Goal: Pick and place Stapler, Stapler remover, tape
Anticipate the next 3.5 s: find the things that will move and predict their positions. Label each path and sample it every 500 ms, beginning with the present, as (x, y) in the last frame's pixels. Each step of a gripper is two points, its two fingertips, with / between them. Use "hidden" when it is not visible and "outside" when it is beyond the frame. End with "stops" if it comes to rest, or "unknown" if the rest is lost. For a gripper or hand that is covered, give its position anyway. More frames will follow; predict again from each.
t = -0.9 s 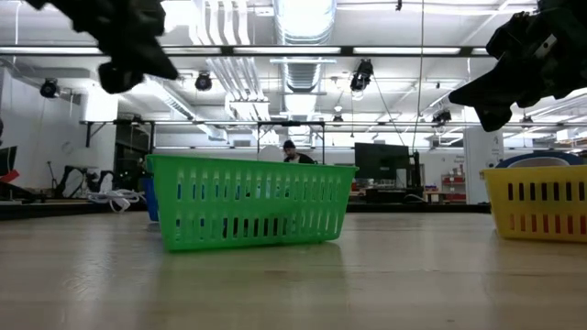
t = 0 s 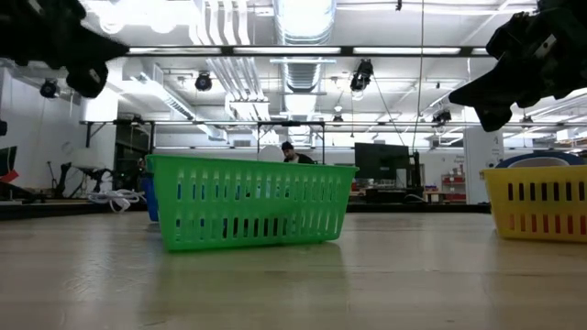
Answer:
robot's left gripper: (134, 68)/(134, 68) (126, 113)/(126, 113) (123, 141)/(123, 141) stops

